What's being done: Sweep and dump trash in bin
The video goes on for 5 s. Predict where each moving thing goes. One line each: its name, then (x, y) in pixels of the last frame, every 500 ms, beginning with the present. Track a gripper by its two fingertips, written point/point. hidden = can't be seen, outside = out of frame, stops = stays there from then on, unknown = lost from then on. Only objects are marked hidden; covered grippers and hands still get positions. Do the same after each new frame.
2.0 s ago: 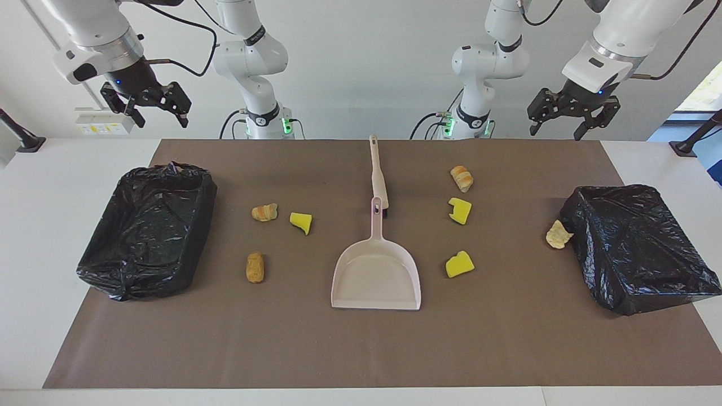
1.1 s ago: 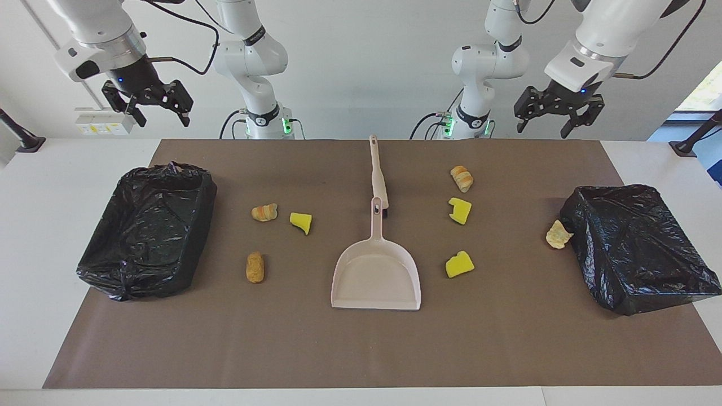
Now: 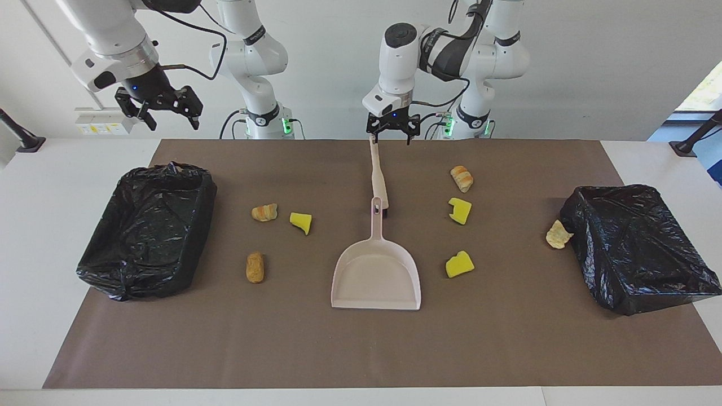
beige hand brush: (379, 180) (379, 180) (377, 180) (378, 178) (409, 166) (441, 154) (451, 158) (467, 174) (499, 199) (527, 216) (575, 216)
small croissant piece: (461, 178) (461, 178) (461, 178) (461, 178) (461, 178) (461, 178) (461, 178) (470, 191) (485, 216) (485, 228) (485, 228)
notched yellow sponge piece: (460, 210) (460, 210) (460, 210) (460, 210) (460, 210) (460, 210) (460, 210) (464, 217) (469, 232) (469, 241) (469, 241)
robot's left gripper: (377, 142)/(406, 143) (363, 150)/(386, 153) (366, 152)/(383, 154) (372, 152)/(380, 153) (415, 129)/(423, 130) (457, 124)/(464, 128) (468, 132)/(473, 137) (493, 154)/(498, 160) (522, 188)/(528, 195) (542, 184)/(550, 188) (567, 177)/(577, 176)
robot's right gripper: (156, 128)/(195, 127) (154, 133)/(194, 132) (154, 134)/(193, 134) (154, 134)/(193, 134) (156, 135)/(196, 134) (243, 170)/(280, 172) (333, 204)/(365, 208) (363, 211)/(393, 216) (360, 215)/(390, 219) (366, 218)/(385, 220) (367, 221)/(378, 222)

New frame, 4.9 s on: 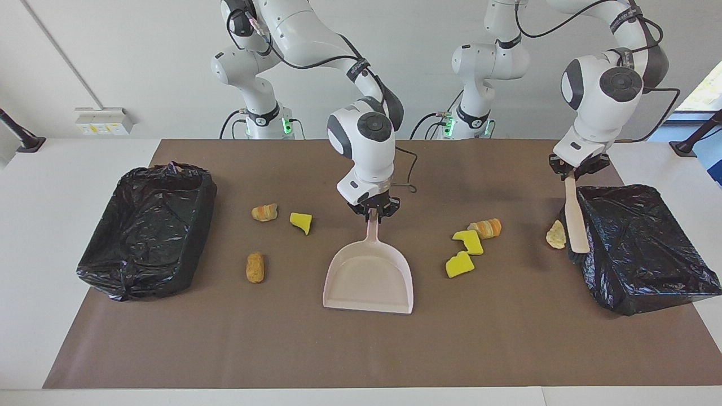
pink dustpan: (369, 271) (368, 260) (364, 232) (368, 219) (371, 220) (368, 222) (367, 222) (368, 221) (368, 217) stops
beige hand brush: (575, 218) (573, 206) (560, 206) (527, 207) (477, 207) (423, 200) (396, 191) (426, 206) (461, 236) (466, 239) (434, 213)
small croissant piece: (485, 228) (485, 228) (485, 228) (477, 226) (451, 220) (417, 213) (408, 209) (408, 208) (410, 202) (411, 200) (405, 198)
notched yellow sponge piece: (469, 241) (469, 241) (469, 241) (462, 241) (439, 238) (394, 221) (379, 217) (380, 217) (381, 213) (381, 211) (377, 208)
rounded yellow sponge piece: (459, 265) (459, 265) (459, 265) (457, 265) (450, 267) (448, 267) (448, 267) (448, 267) (448, 267) (439, 258) (412, 237)
pale torn bread piece: (556, 235) (557, 235) (553, 236) (526, 238) (470, 240) (410, 233) (400, 231) (400, 230) (403, 229) (405, 228) (393, 225)
robot's left gripper: (565, 178)/(575, 178) (553, 171)/(562, 169) (545, 171)/(554, 169) (514, 172)/(523, 171) (472, 174)/(481, 174) (423, 171)/(430, 172) (392, 159)/(400, 160) (420, 171)/(429, 172) (475, 204)/(484, 207) (479, 207)/(487, 210) (444, 180)/(451, 182)
robot's right gripper: (368, 221)/(379, 222) (338, 209)/(349, 206) (314, 200)/(321, 192) (329, 199)/(332, 190) (329, 198)/(333, 190) (323, 200)/(328, 192) (321, 201)/(326, 193) (322, 201)/(327, 193) (320, 206)/(322, 197) stops

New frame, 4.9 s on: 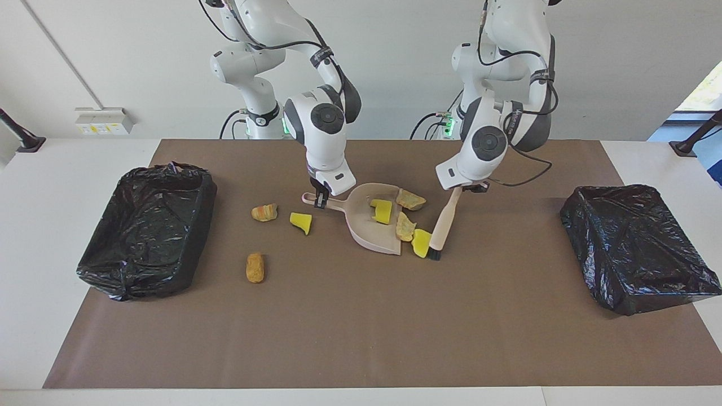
pink dustpan: (368, 215) (368, 215) (368, 215) (367, 216) (352, 224) (333, 230) (285, 230) (197, 211) (126, 200) (123, 211) (125, 200)
beige hand brush: (444, 222) (406, 189) (399, 187) (414, 167) (407, 147) (398, 140) (391, 145) stops
small croissant piece: (411, 200) (391, 195) (380, 195) (381, 197) (368, 205) (352, 211) (310, 210) (227, 191) (157, 182) (164, 195) (179, 206)
notched yellow sponge piece: (381, 211) (367, 202) (362, 209) (361, 209) (344, 215) (324, 221) (278, 219) (191, 201) (119, 190) (133, 207) (151, 213)
rounded yellow sponge piece: (422, 242) (385, 223) (386, 235) (388, 236) (367, 247) (345, 256) (294, 257) (203, 238) (132, 227) (151, 247) (165, 256)
pale torn bread piece: (405, 228) (363, 217) (364, 224) (365, 225) (344, 232) (322, 238) (274, 238) (184, 219) (112, 208) (139, 224) (163, 233)
robot's left gripper: (455, 186)/(463, 189) (411, 157)/(418, 158) (401, 152)/(409, 154) (415, 132)/(423, 133) (409, 109)/(417, 109) (383, 115)/(390, 115) (381, 120)/(388, 119) (379, 124)/(386, 123) (373, 124)/(391, 124) (383, 133)/(411, 135) (437, 156)/(471, 156)
robot's right gripper: (322, 209)/(324, 200) (322, 209)/(324, 200) (322, 209)/(324, 200) (322, 209)/(324, 200) (307, 210)/(311, 201) (289, 209)/(293, 200) (230, 205)/(237, 196) (132, 182)/(141, 173) (49, 163)/(59, 154) (57, 182)/(66, 172) (68, 184)/(75, 173)

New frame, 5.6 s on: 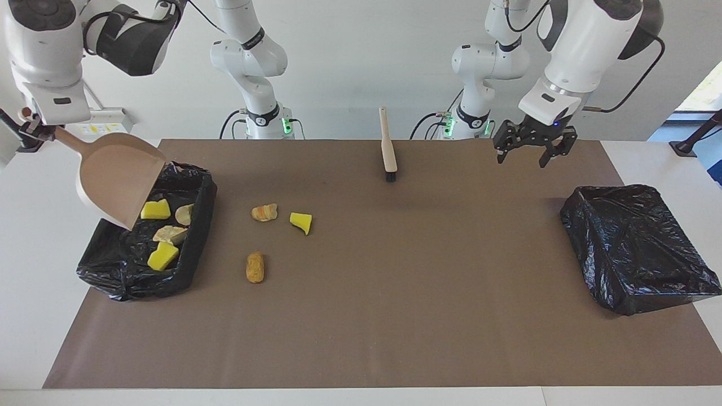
pink dustpan: (116, 174) (171, 194) (241, 216) (326, 243) (387, 265) (402, 271) stops
robot's left gripper: (501, 161)/(540, 164) (535, 137)/(576, 142) (537, 134)/(579, 140) (537, 134)/(579, 140) (537, 134)/(579, 140) (537, 134)/(579, 140) (536, 134)/(578, 140) (470, 155)/(510, 160) (404, 203)/(439, 204) (380, 226)/(412, 224) (379, 230)/(405, 228)
robot's right gripper: (48, 138)/(57, 127) (111, 140)/(123, 132) (204, 150)/(219, 147) (317, 188)/(330, 187) (379, 216)/(391, 215) (388, 221)/(401, 219) (351, 176)/(386, 174) (356, 140)/(386, 135) (365, 113)/(392, 109) (374, 117)/(399, 116) (376, 124)/(397, 123)

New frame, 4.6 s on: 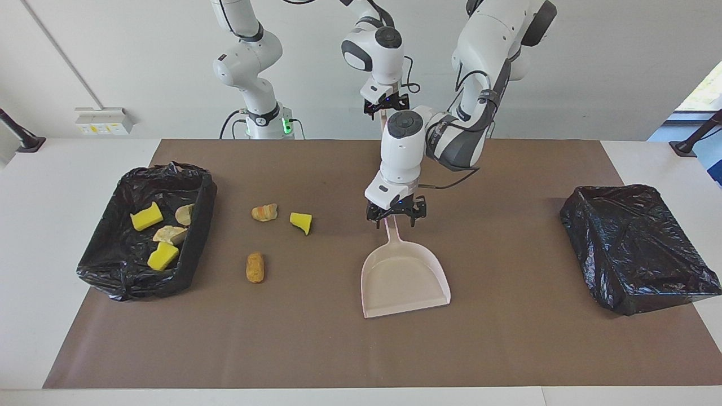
pink dustpan: (404, 272) (404, 272) (404, 273) (415, 257) (402, 235) (390, 224) (378, 219) (377, 216) (379, 212) (379, 213) (380, 219)
beige hand brush: (388, 148) (388, 148) (388, 148) (364, 146) (303, 169) (275, 183) (267, 193) (296, 192) (335, 185) (346, 184) (297, 199)
small croissant piece: (265, 212) (265, 212) (265, 212) (265, 212) (265, 212) (269, 211) (275, 210) (309, 204) (346, 197) (382, 204) (384, 208)
small yellow sponge wedge: (301, 222) (301, 222) (301, 222) (301, 222) (301, 222) (301, 222) (301, 222) (309, 223) (329, 226) stops
robot's left gripper: (379, 227)/(410, 225) (379, 231)/(404, 229) (391, 235)/(402, 234) (432, 213)/(443, 217) (438, 197)/(445, 205) (421, 205)/(425, 213) (407, 200)/(409, 208) (410, 200)/(412, 207) (412, 198)/(414, 205) stops
robot's right gripper: (374, 119)/(399, 117) (378, 125)/(395, 124) (383, 126)/(390, 125) (358, 119)/(365, 119) (301, 137)/(309, 138) (250, 152)/(258, 154) (253, 161)/(261, 162) (302, 163)/(310, 163) (338, 155)/(345, 155) (350, 150)/(357, 149) (283, 167)/(292, 165)

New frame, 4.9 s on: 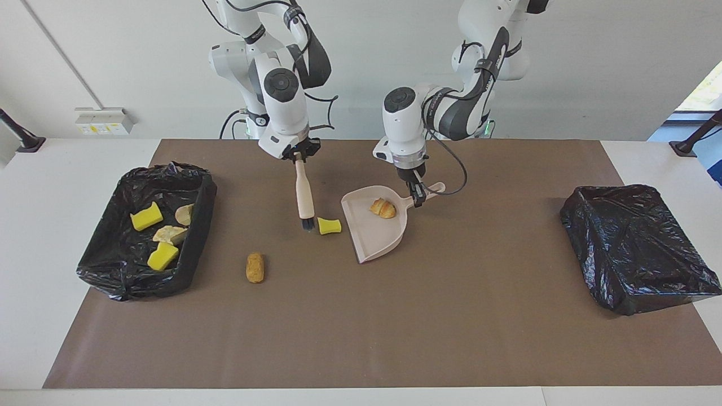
pink dustpan: (380, 219) (380, 220) (380, 220) (380, 220) (380, 220) (382, 219) (386, 219) (424, 220) (503, 220) (596, 211) (666, 215)
beige hand brush: (303, 193) (253, 237) (240, 259) (283, 237) (332, 210) (329, 202) (321, 195) (316, 183) (353, 177) (372, 176) (375, 179)
small croissant piece: (384, 208) (384, 208) (384, 209) (384, 209) (384, 208) (384, 209) (386, 211) (422, 210) (500, 210) (588, 201) (661, 204)
small yellow sponge wedge: (329, 226) (329, 226) (329, 226) (342, 217) (357, 207) (365, 202) (375, 200) (410, 199) (483, 198) (567, 187) (638, 191)
golden brown nugget: (255, 267) (255, 267) (258, 263) (301, 244) (349, 224) (359, 220) (367, 219) (403, 218) (482, 219) (573, 209) (641, 212)
robot's left gripper: (414, 199)/(418, 206) (414, 199)/(418, 206) (414, 199)/(418, 206) (414, 198)/(418, 205) (414, 198)/(418, 205) (413, 198)/(417, 205) (420, 202)/(423, 210) (458, 202)/(461, 210) (538, 201)/(544, 209) (640, 185)/(649, 193) (719, 189)/outside
robot's right gripper: (292, 163)/(300, 162) (224, 203)/(233, 202) (217, 227)/(226, 225) (273, 196)/(281, 194) (323, 177)/(330, 175) (339, 168)/(347, 167) (314, 161)/(322, 161) (312, 147)/(320, 147) (352, 141)/(359, 141) (371, 147)/(378, 147) (369, 148)/(377, 148)

